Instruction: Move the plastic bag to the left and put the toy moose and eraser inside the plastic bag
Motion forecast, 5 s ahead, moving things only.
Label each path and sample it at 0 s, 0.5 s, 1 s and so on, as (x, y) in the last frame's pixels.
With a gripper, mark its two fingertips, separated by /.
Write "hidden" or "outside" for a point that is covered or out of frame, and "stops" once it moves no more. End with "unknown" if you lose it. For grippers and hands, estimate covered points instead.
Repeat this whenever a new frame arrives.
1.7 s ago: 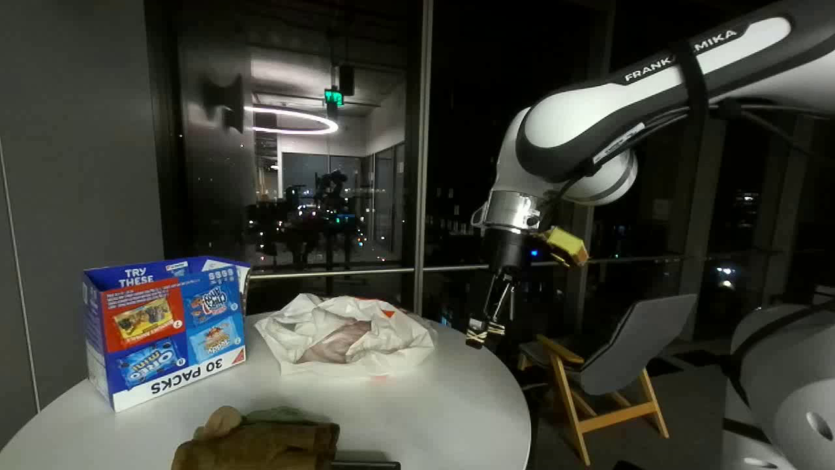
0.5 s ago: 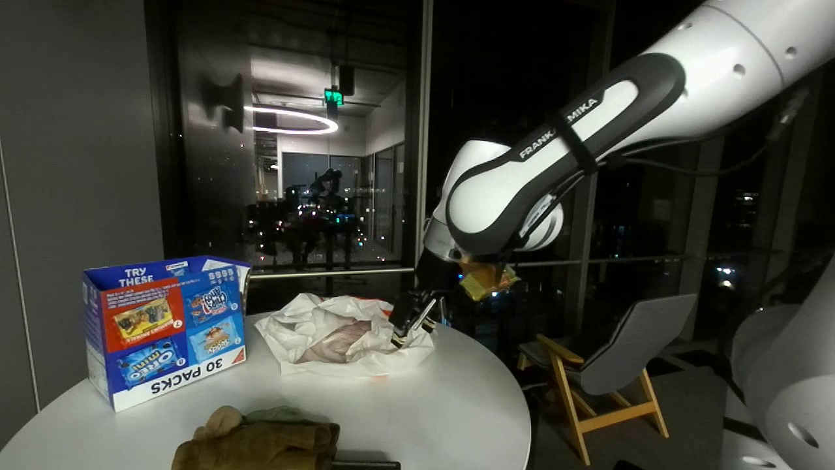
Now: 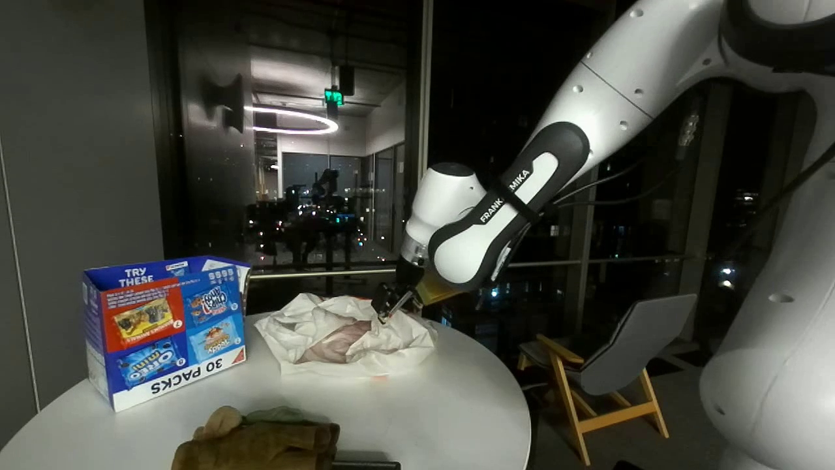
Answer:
gripper: (413, 308)/(382, 320) (387, 308)/(352, 320) (381, 323)/(347, 337) (380, 321)/(347, 336) (385, 327)/(352, 340) (376, 327)/(358, 336) (366, 330)/(364, 331) (380, 328)/(359, 339) (394, 316)/(360, 328) (403, 311)/(371, 321) (404, 317)/(372, 327)

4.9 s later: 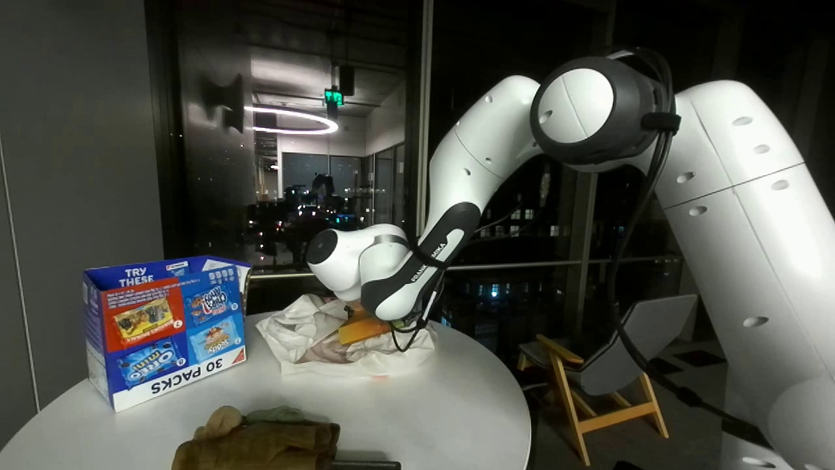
white plastic bag: (346, 337) (346, 337) (346, 337) (349, 339) (361, 341) (372, 343) (370, 342) (365, 342) (369, 352) (374, 363) (374, 364)
gripper: (406, 316)/(375, 326) (398, 320)/(367, 328) (394, 325)/(377, 329) (384, 332)/(382, 332) (414, 316)/(411, 318) (428, 296)/(426, 298) (409, 311)/(408, 311) (401, 308)/(399, 309) (432, 318)/(425, 322) (422, 311)/(407, 318) (394, 307)/(387, 309)

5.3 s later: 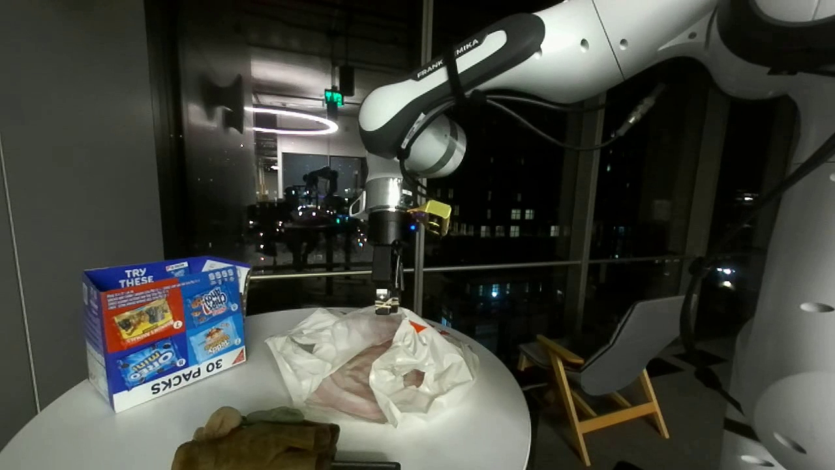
brown toy moose: (257, 445) (257, 445) (257, 445) (257, 445) (257, 445) (259, 444) (261, 438) (265, 394) (268, 350) (284, 321) (326, 322)
gripper: (393, 311)/(386, 314) (380, 333)/(373, 339) (334, 379)/(336, 391) (292, 386)/(299, 410) (275, 419)/(281, 445) (272, 437)/(275, 453) (275, 436)/(276, 440) (273, 407)/(273, 410) (277, 342)/(276, 344) (292, 309)/(290, 311) (343, 313)/(343, 312)

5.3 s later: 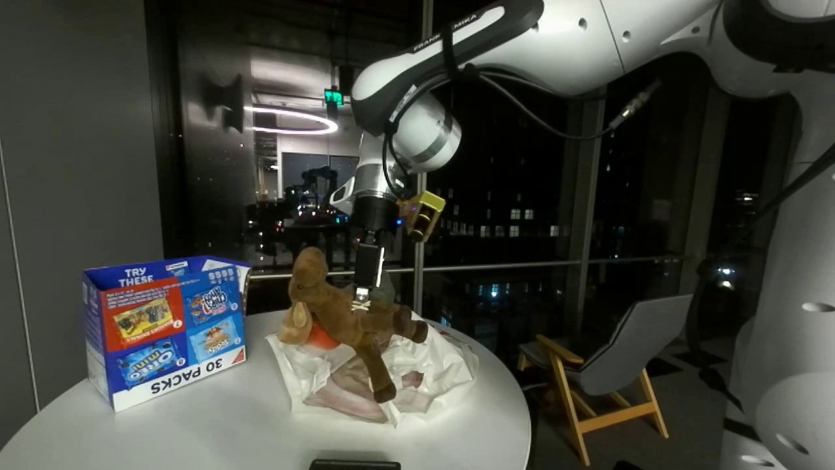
white plastic bag: (374, 364) (374, 364) (374, 364) (374, 365) (374, 366) (377, 367) (391, 367) (397, 366) stops
brown toy moose: (348, 322) (349, 350) (329, 338) (322, 341) (329, 351) (346, 357) (369, 364) (378, 368) stops
gripper: (361, 318)/(361, 317) (363, 345)/(362, 345) (340, 330)/(337, 331) (332, 337)/(329, 338) (339, 343)/(334, 345) (362, 346)/(357, 349) (386, 355)/(381, 358) (394, 347)/(386, 355) (392, 338)/(370, 356) (375, 331)/(355, 342) (357, 394)/(350, 406)

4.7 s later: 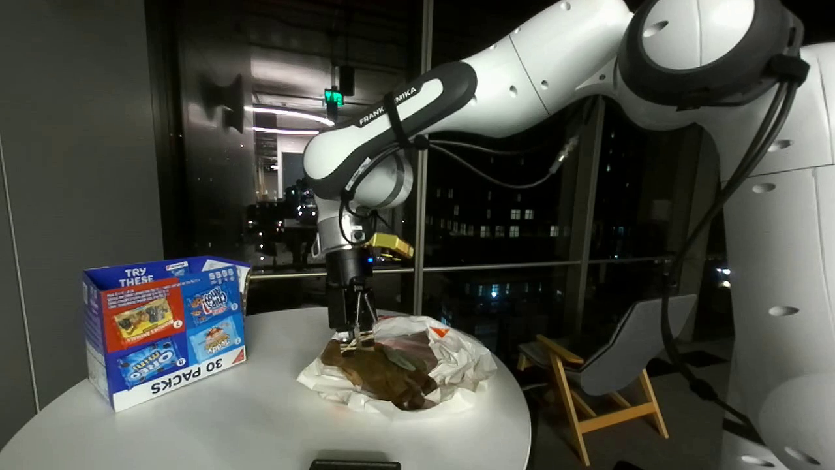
black eraser: (355, 467) (355, 467) (355, 465) (356, 462) (355, 446) (366, 414) (404, 388) (434, 365) (432, 358) (424, 352) (414, 349)
gripper: (370, 345)/(353, 355) (350, 415)/(346, 432) (342, 450)/outside (350, 453)/outside (351, 455)/outside (358, 390)/(350, 409) (412, 360)/(398, 374) (443, 364)/(422, 377) (449, 361)/(427, 373) (436, 345)/(415, 355) (425, 353)/(402, 360)

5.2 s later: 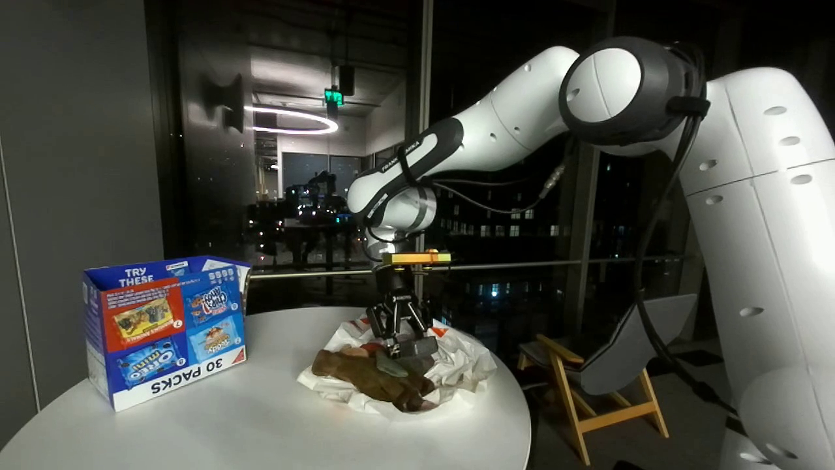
black eraser: (410, 349) (410, 349) (408, 353) (401, 364) stops
gripper: (423, 352)/(400, 358) (429, 354)/(406, 360) (420, 352)/(398, 358) (414, 350)/(379, 356) (403, 347)/(368, 349) (380, 380)/(351, 385) (358, 415)/(332, 434) (364, 398)/(342, 423) (374, 388)/(353, 415) (382, 388)/(363, 417) (385, 395)/(367, 424)

